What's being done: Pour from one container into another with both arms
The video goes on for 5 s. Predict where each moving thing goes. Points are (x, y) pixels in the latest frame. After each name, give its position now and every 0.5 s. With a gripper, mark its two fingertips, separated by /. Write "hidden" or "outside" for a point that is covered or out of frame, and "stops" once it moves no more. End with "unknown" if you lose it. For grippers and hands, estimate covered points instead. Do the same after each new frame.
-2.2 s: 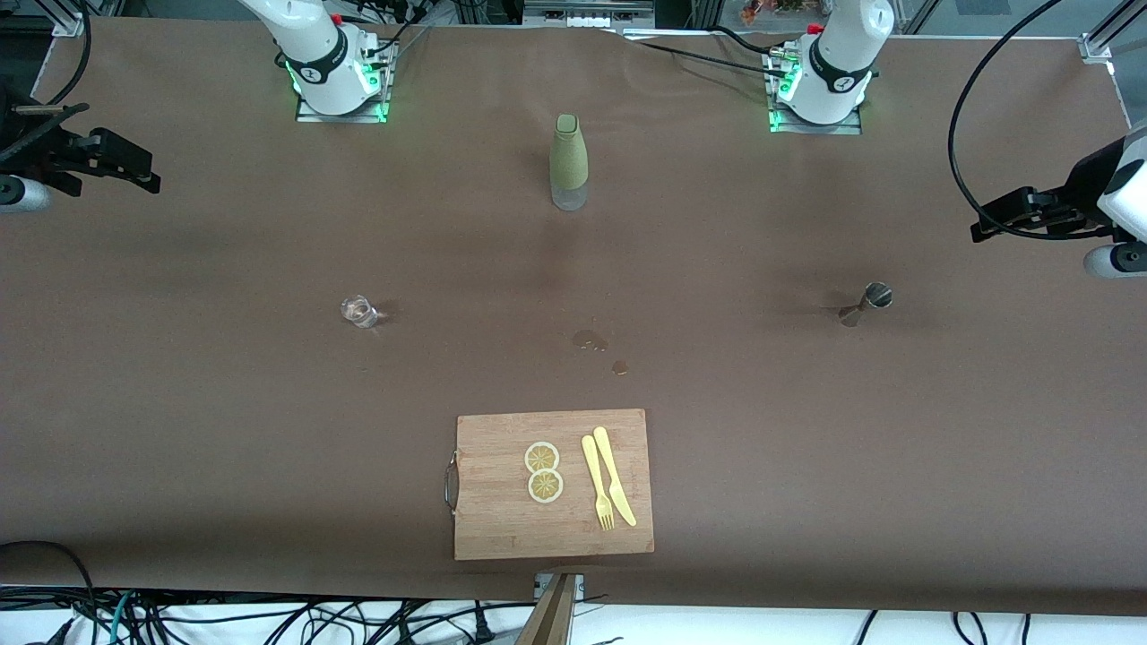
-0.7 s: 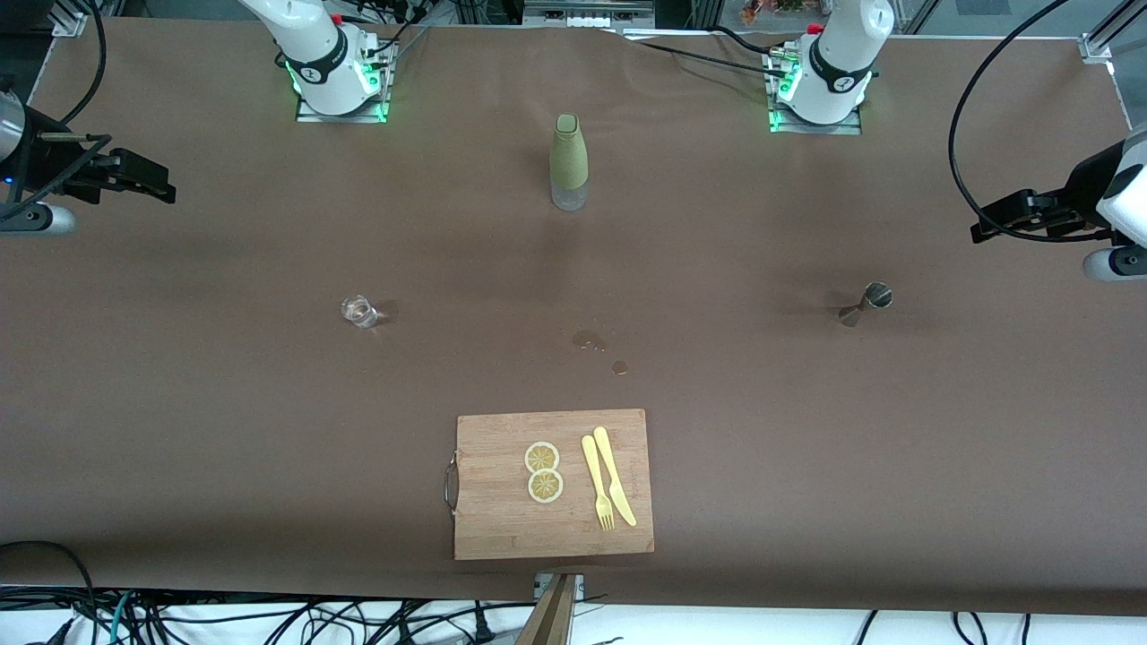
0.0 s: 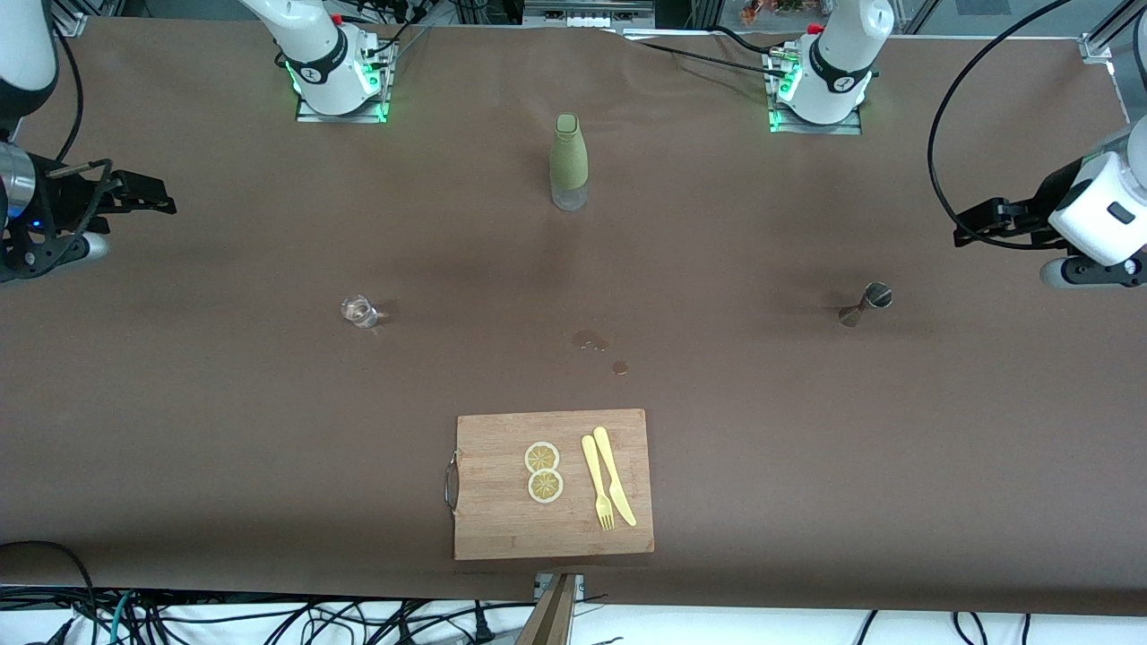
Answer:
robot's left gripper: (958, 238)/(1029, 236) (945, 264)/(1010, 266) (993, 284)/(1054, 306) (992, 290)/(1038, 323) (971, 285)/(996, 329) (935, 283)/(949, 327) (911, 278)/(922, 322) (883, 280)/(892, 323) (861, 287)/(869, 330) (850, 289)/(859, 331) (849, 296)/(858, 334)
robot's right gripper: (105, 228)/(166, 209) (169, 271)/(195, 231) (243, 304)/(247, 252) (295, 329)/(292, 279) (323, 335)/(319, 289) (352, 325)/(345, 281) (360, 331)/(354, 287) (375, 332)/(368, 289) (378, 327)/(372, 293) (380, 317)/(377, 302) (375, 322)/(374, 312)

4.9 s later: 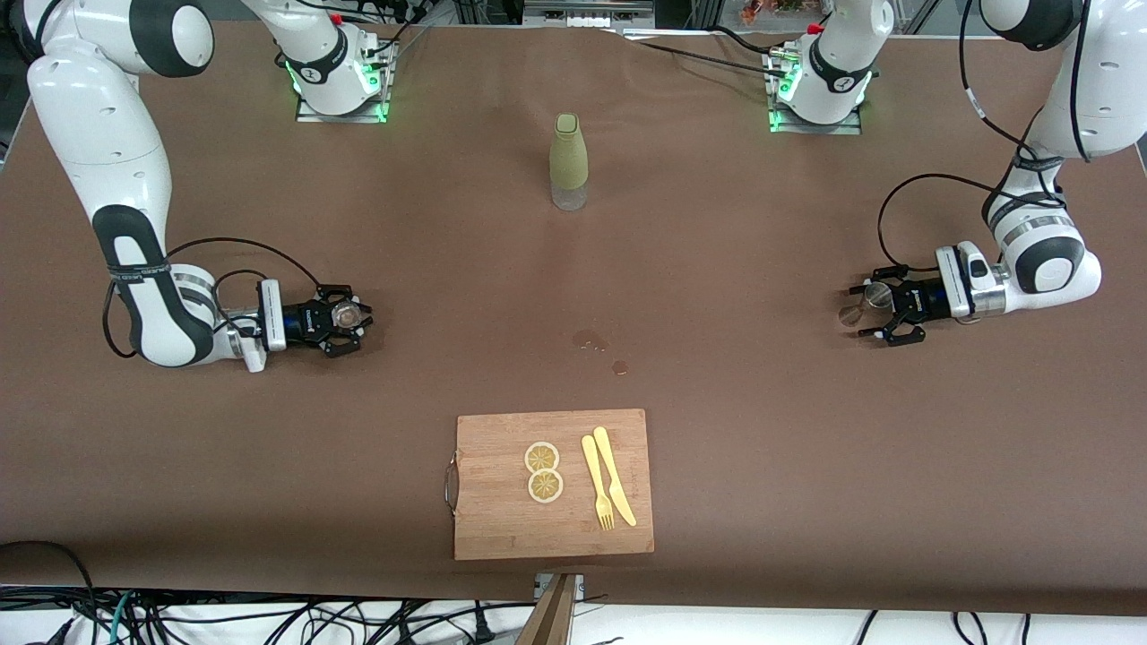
small clear glass: (351, 317) (346, 322) (360, 319) (364, 328) (369, 330) (369, 330) (368, 330) (367, 329) (361, 327) (352, 319) (402, 307)
metal jigger: (866, 305) (866, 305) (866, 305) (869, 305) (873, 305) (873, 305) (870, 303) (860, 300) (809, 308) (761, 310) (711, 319)
robot's left gripper: (850, 295)/(859, 334) (844, 300)/(851, 332) (842, 301)/(848, 330) (842, 311)/(843, 318) (845, 312)/(846, 316) (846, 313)/(847, 318) (846, 308)/(847, 313) (837, 299)/(838, 304) (784, 306)/(783, 311) (735, 308)/(735, 313) (675, 315)/(675, 320)
robot's right gripper: (377, 319)/(375, 309) (373, 323)/(371, 315) (388, 314)/(386, 307) (393, 324)/(390, 316) (400, 325)/(397, 317) (400, 325)/(397, 317) (399, 325)/(397, 317) (398, 326)/(395, 318) (392, 323)/(389, 314) (382, 312)/(379, 304) (413, 296)/(409, 287)

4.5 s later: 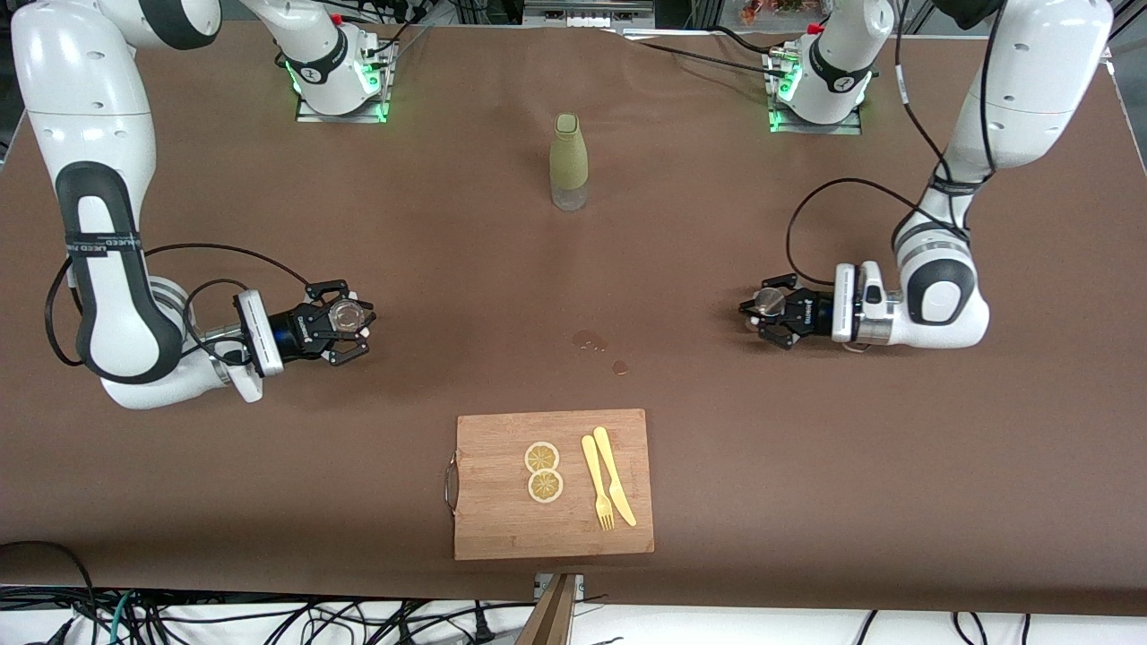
small clear glass: (351, 319) (402, 307) (452, 295) (493, 287) (515, 280) (528, 282) (538, 286) (547, 289) stops
metal jigger: (762, 310) (711, 319) (661, 327) (634, 329) (604, 328) (584, 321) (571, 317) stops
robot's left gripper: (736, 308)/(736, 313) (675, 315)/(675, 320) (637, 329)/(637, 334) (611, 333)/(612, 338) (581, 333)/(582, 338) (556, 323)/(558, 328) (548, 324)/(550, 329) (548, 329)/(550, 334) stops
robot's right gripper: (382, 313)/(379, 304) (412, 296)/(408, 288) (475, 285)/(471, 277) (517, 278)/(514, 270) (538, 272)/(535, 263) (550, 277)/(546, 268) (561, 282)/(559, 273) (568, 285)/(566, 276) (575, 289)/(574, 280) stops

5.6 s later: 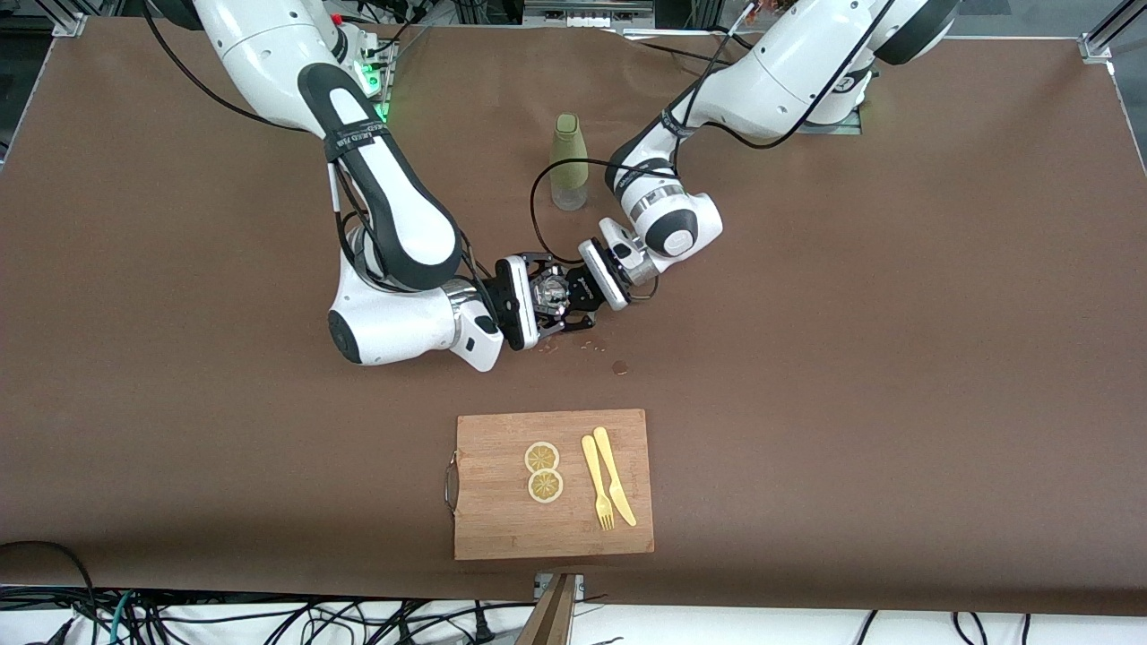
small clear glass: (552, 290) (548, 291) (503, 280) (387, 283) (312, 288) (297, 294) (283, 301) (299, 303) (312, 308) (321, 310) (329, 312)
metal jigger: (554, 308) (558, 317) (568, 333) (596, 337) (645, 337) (725, 332) (805, 328) (844, 315) (861, 315) (870, 315) (880, 315)
robot's left gripper: (532, 320)/(534, 325) (534, 330)/(537, 334) (547, 344)/(550, 349) (565, 356)/(568, 360) (614, 354)/(617, 358) (677, 356)/(679, 361) (778, 330)/(778, 336) (828, 304)/(828, 309) (835, 315)/(835, 320) (855, 319)/(855, 324) (860, 316)/(860, 325)
robot's right gripper: (572, 291)/(570, 282) (570, 291)/(568, 282) (526, 274)/(522, 265) (421, 275)/(417, 266) (320, 281)/(316, 272) (318, 292)/(314, 285) (314, 297)/(311, 290) (331, 299)/(328, 292) (338, 306)/(336, 299) (353, 310)/(351, 303) (363, 310)/(360, 301)

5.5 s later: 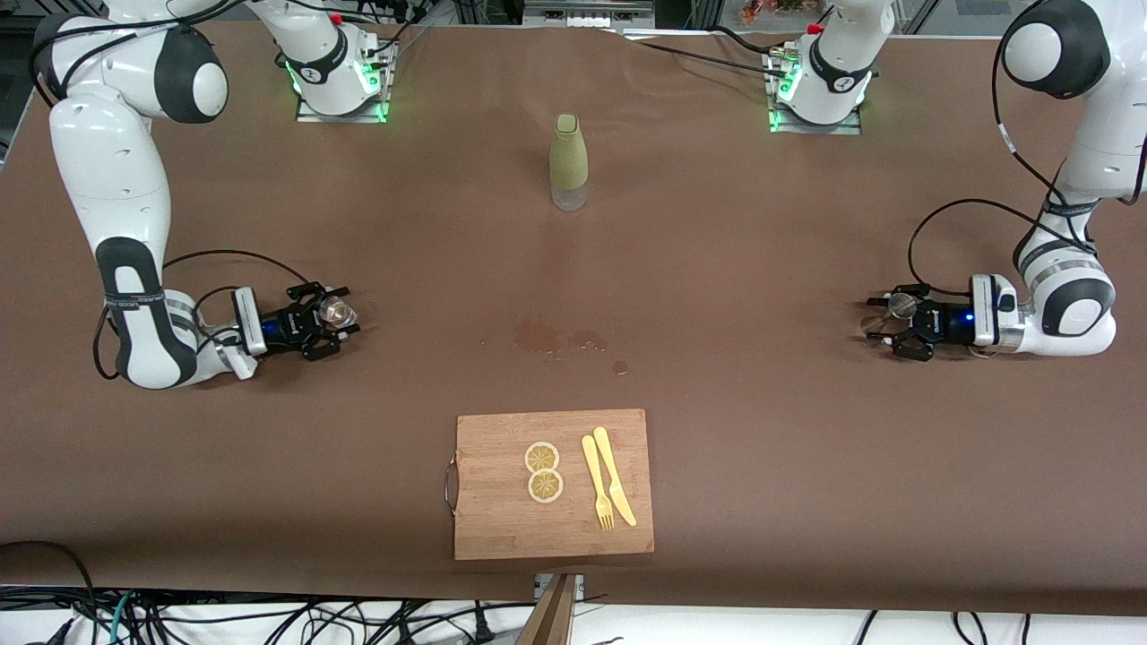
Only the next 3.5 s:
robot's left gripper: (868, 304)/(868, 336) (887, 295)/(887, 339) (958, 319)/(964, 363) (1038, 332)/(1051, 381) (1056, 283)/(1086, 342) (1026, 255)/(1080, 301) (983, 213)/(1049, 233) (953, 177)/(1024, 183)
robot's right gripper: (358, 324)/(348, 292) (318, 327)/(304, 285) (266, 327)/(251, 282) (212, 312)/(197, 262) (163, 274)/(159, 217) (88, 231)/(118, 175) (90, 193)/(154, 165) (30, 192)/(101, 183)

